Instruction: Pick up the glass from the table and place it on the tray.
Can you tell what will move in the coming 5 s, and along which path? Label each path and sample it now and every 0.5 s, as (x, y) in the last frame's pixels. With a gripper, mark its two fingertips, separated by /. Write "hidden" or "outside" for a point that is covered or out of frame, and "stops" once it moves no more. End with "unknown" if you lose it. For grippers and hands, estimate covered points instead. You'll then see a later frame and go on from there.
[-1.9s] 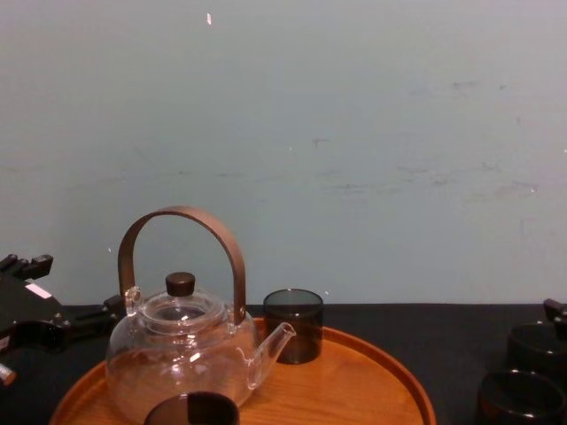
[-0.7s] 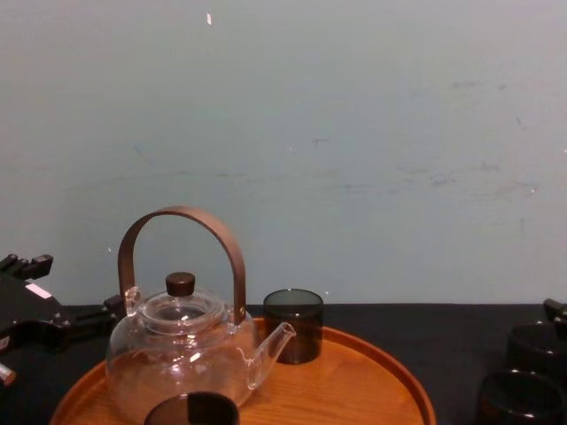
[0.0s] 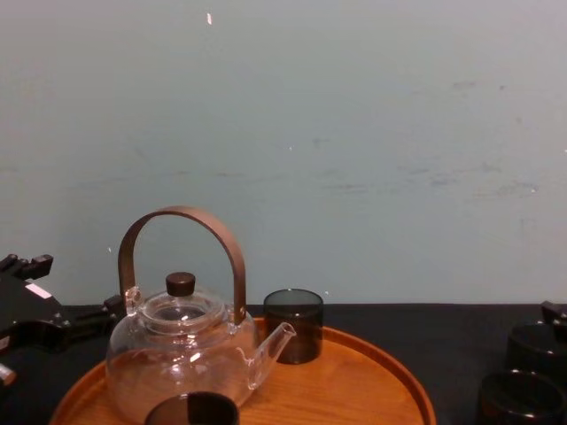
right gripper: (547, 312)/(565, 288) (538, 334)/(565, 307) (529, 355)/(565, 325) (522, 375)/(565, 342) (521, 396)/(565, 360) (523, 415)/(565, 377) (522, 423)/(565, 390) outside outside outside (489, 423)/(547, 403)

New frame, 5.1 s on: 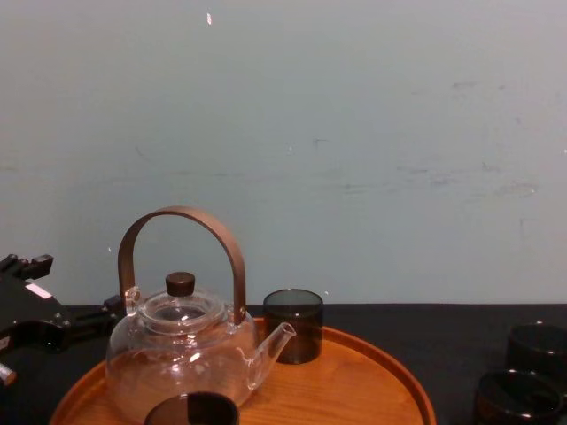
smoky gray glass: (517, 407) (515, 407) (514, 407) (513, 407) (510, 403) (504, 393) (498, 382) (465, 376) (410, 373) (359, 387) (334, 396)
right gripper: (489, 423)/(547, 403) (485, 423)/(542, 403) (484, 423)/(537, 403) (484, 423)/(533, 404) (480, 421)/(530, 397) (472, 410)/(523, 378) (463, 399)/(516, 360) (430, 390)/(485, 353) (373, 391)/(431, 352) (321, 412)/(380, 371) (297, 420)/(357, 383)

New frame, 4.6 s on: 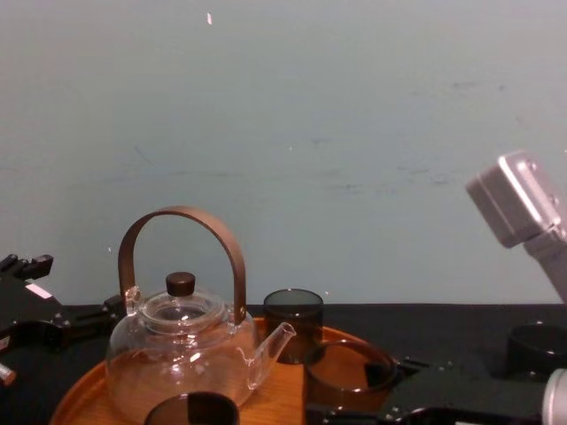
smoky gray glass: (349, 390) (331, 398) (316, 406) (318, 413) (325, 416) stops
right gripper: (311, 416)/(370, 375) (294, 421)/(353, 385) (280, 423)/(339, 397) (282, 423)/(341, 411) (288, 423)/(347, 420) (286, 423)/(347, 421) (287, 423)/(352, 420) (306, 423)/(367, 403) (354, 410)/(414, 380) (402, 398)/(461, 356) (473, 381)/(514, 344)

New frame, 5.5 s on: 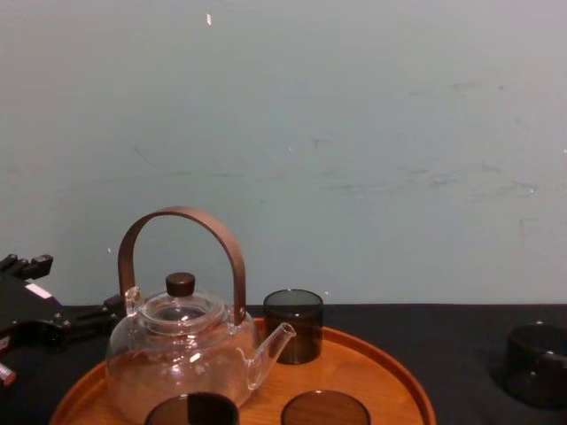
smoky gray glass: (540, 366) (540, 366) (540, 366) (540, 366) (540, 365) (540, 365) (540, 364) (541, 364) (541, 363) (538, 357) (525, 335)
right gripper: (544, 364)/(565, 331) (559, 349)/(565, 319) (560, 344)/(565, 315) (549, 345)/(565, 316) (541, 346)/(565, 319) (536, 351)/(565, 325) (531, 355)/(565, 331) (530, 357)/(565, 334) (532, 356)/(565, 334) (530, 350)/(565, 328) (518, 331)/(553, 309)

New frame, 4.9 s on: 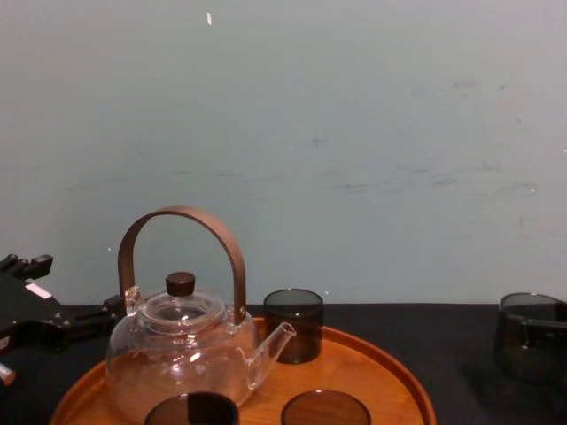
smoky gray glass: (532, 338) (493, 324) (442, 328) (404, 336) (386, 336) (372, 341) (368, 351) (367, 363) (367, 373) stops
right gripper: (525, 334)/(561, 312) (488, 321)/(523, 297) (435, 324)/(469, 298) (396, 334)/(430, 306) (377, 334)/(410, 307) (363, 340)/(395, 313) (359, 345)/(393, 317) (356, 350)/(393, 320) (356, 353)/(395, 322) (366, 342)/(408, 313) (393, 307)/(444, 282)

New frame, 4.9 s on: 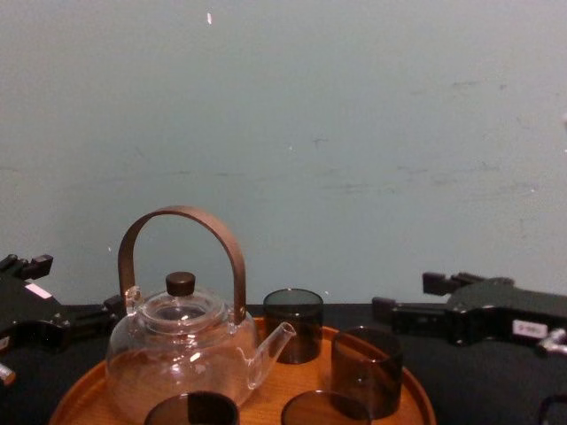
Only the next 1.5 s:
right gripper: (377, 310)/(428, 283) (455, 297)/(507, 274) (497, 306)/(534, 282) (539, 315)/(562, 290)

